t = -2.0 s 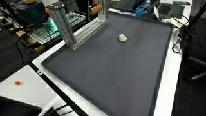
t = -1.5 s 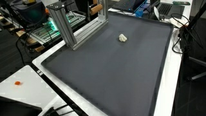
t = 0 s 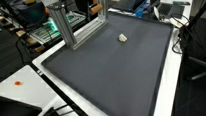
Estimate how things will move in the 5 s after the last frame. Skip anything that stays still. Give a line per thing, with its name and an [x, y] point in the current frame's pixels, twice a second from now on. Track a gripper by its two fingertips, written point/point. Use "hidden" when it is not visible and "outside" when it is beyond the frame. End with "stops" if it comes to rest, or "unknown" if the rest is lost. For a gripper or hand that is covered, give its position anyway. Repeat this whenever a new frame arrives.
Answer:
wooden roller with handle: [96, 5] [96, 5] [96, 5] [96, 5] [96, 5] [96, 5] [96, 5] [96, 5] [97, 5] [98, 4] [102, 3]

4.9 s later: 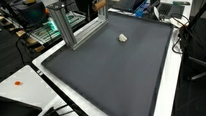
wooden roller with handle: [99, 3] [110, 3] [118, 6] [119, 7] [121, 12] [123, 20] [123, 25] [123, 28] [122, 29] stops
gripper: outside outside outside outside outside [121, 6]/[125, 3] [122, 12]/[126, 9] [122, 17]/[126, 13] [121, 18]/[125, 14] stops

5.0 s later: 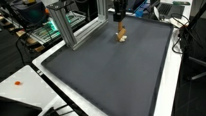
wooden roller with handle: [121, 29] [124, 32] [125, 33] [124, 33] [123, 32] [122, 32] [122, 32] [121, 31] [120, 30] [120, 30] [117, 28]
gripper: [120, 19]/[124, 15] [124, 21]/[127, 17] [124, 22]/[129, 18] [120, 21]/[126, 18] [119, 21]/[125, 18] [117, 20]/[123, 17] [114, 20]/[120, 17] [114, 19]/[120, 16] [112, 18]/[118, 15] [112, 18]/[117, 16] [109, 16]/[114, 13]

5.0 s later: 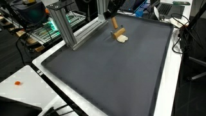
wooden roller with handle: [117, 28] [117, 29] [118, 29] [121, 30] [124, 33] [120, 31] [118, 29] [116, 29] [115, 30] [117, 30] [118, 30]
gripper: [109, 16]/[114, 13] [110, 16]/[115, 14] [112, 17]/[117, 14] [114, 18]/[119, 15] [116, 20]/[121, 17] [113, 18]/[118, 15] [110, 17]/[115, 15] [108, 17]/[113, 14] [108, 17]/[112, 15] [109, 17]/[114, 15] [111, 18]/[116, 15]

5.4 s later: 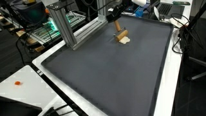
wooden roller with handle: [120, 31] [122, 32] [127, 36] [125, 34] [121, 32] [119, 31] [117, 31] [118, 31] [119, 31] [121, 32] [123, 33]
gripper: [112, 19]/[117, 16] [114, 20]/[119, 17] [116, 25]/[121, 22] [115, 23]/[120, 20] [111, 20]/[116, 17] [109, 18]/[114, 16] [108, 19]/[113, 16] [109, 19]/[114, 16] [110, 19]/[115, 16] [112, 20]/[117, 17] [114, 22]/[119, 19]

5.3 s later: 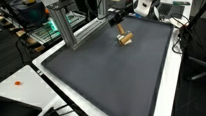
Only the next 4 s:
wooden roller with handle: [124, 34] [121, 26] [116, 15] [109, 7] [104, 4] [100, 4] [97, 4] [96, 5] [96, 5]
gripper: [114, 22]/[119, 19] [111, 13]/[117, 10] outside outside outside outside outside outside outside

